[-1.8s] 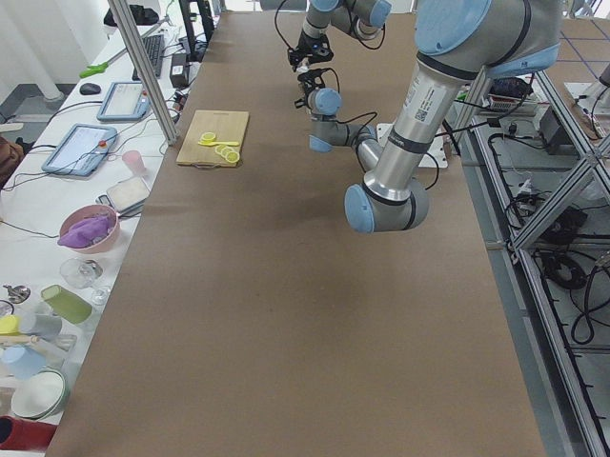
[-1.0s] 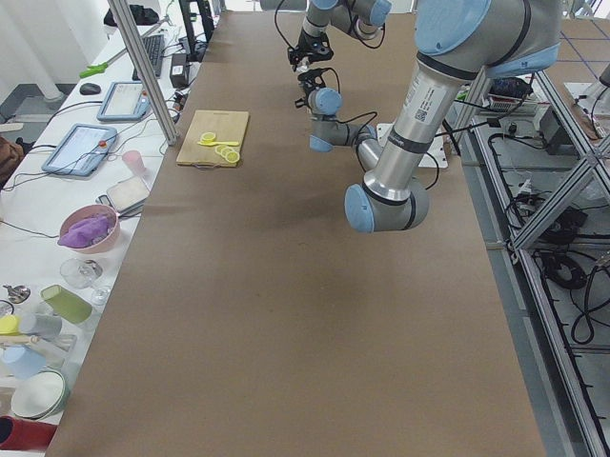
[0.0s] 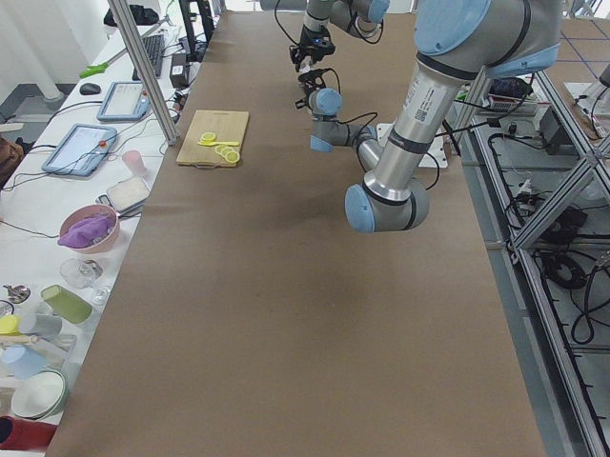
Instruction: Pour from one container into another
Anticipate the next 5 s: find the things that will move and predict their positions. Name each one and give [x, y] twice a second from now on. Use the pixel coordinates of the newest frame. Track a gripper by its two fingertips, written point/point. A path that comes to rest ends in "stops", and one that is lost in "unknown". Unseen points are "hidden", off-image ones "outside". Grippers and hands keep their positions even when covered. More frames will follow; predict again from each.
metal jigger: hidden hidden hidden hidden [286, 113] [283, 128] [280, 145] [278, 161] [283, 171] [288, 180] [287, 180]
small clear glass: [306, 66] [301, 57] [297, 50] [293, 45] [288, 40] [285, 39] [283, 38] [280, 38] [281, 40] stops
robot's left gripper: [306, 101]/[310, 99] [306, 101]/[311, 99] [306, 101]/[310, 100] [296, 106]/[301, 104] [285, 114]/[289, 112] [276, 133]/[280, 131] [266, 149]/[269, 147] [277, 172]/[279, 169] [287, 189]/[288, 185] [286, 187]/[287, 183] [281, 182]/[283, 179]
robot's right gripper: [310, 73]/[299, 75] [307, 66]/[296, 67] [301, 60]/[290, 60] [299, 56]/[288, 56] [296, 50]/[285, 50] [291, 47]/[280, 46] [287, 46]/[277, 46] [288, 48]/[278, 48] [288, 51]/[278, 51] [289, 52]/[280, 52] [293, 52]/[284, 52]

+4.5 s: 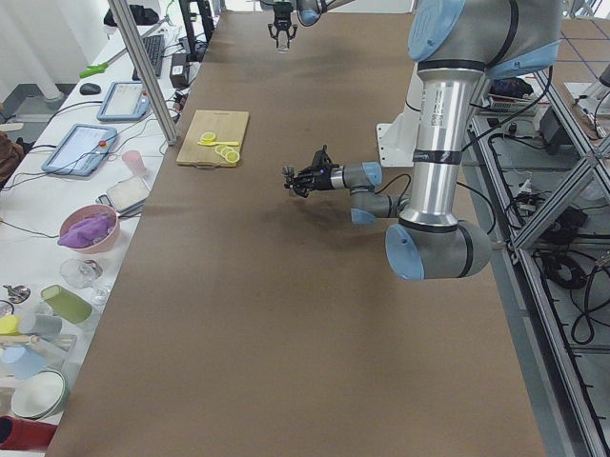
small clear glass: [282, 43] [285, 42] [287, 42] [282, 42] [279, 46] [282, 54] [284, 58] [286, 61] [288, 64] [289, 68] [290, 72]
robot's right gripper: [289, 52]/[280, 52] [293, 52]/[284, 52] [292, 51]/[283, 51] [288, 51]/[279, 50] [284, 56]/[275, 54] [284, 62]/[275, 60] [288, 67]/[279, 64] [289, 71]/[281, 68] [292, 74]/[284, 72] stops

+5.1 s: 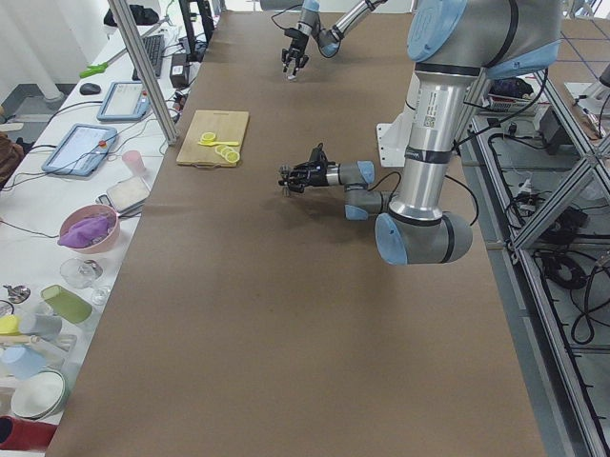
robot's left gripper: [279, 183]/[282, 175] [283, 185]/[289, 170] [297, 187]/[305, 171] [306, 174]/[314, 158] [305, 160]/[317, 145] [291, 159]/[305, 145] [286, 161]/[301, 146] [284, 185]/[296, 166] [262, 221]/[267, 196] [248, 258]/[245, 230] [241, 289]/[242, 259]
robot's right gripper: [294, 78]/[287, 76] [295, 79]/[287, 76] [295, 79]/[287, 77] [296, 79]/[287, 77] [300, 78]/[285, 73] [301, 76]/[286, 71] [298, 66]/[284, 60] [290, 52]/[277, 45] [280, 44]/[271, 36] [276, 32]/[271, 23] [285, 25]/[287, 18]

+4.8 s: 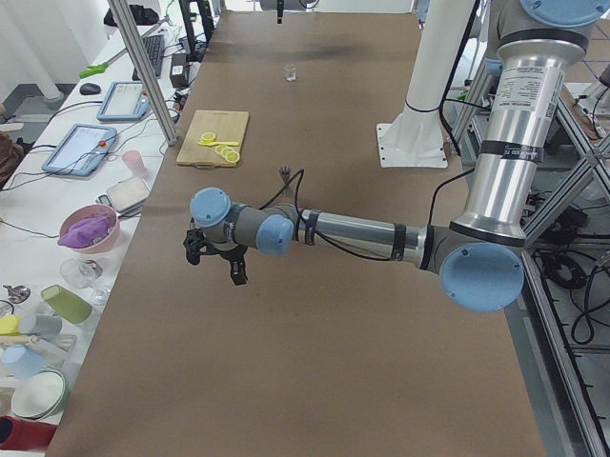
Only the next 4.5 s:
robot's left gripper: [245, 277]/[243, 248] [249, 327]/[254, 293] [277, 363]/[283, 325] [260, 341]/[264, 305] [260, 337]/[263, 301] [262, 339]/[266, 303] [262, 338]/[265, 302] [264, 340]/[267, 304] stops
robot's right gripper: [281, 27]/[280, 20] [289, 21]/[294, 14] [291, 17]/[295, 10] [289, 13]/[293, 6] [294, 13]/[296, 6] stops

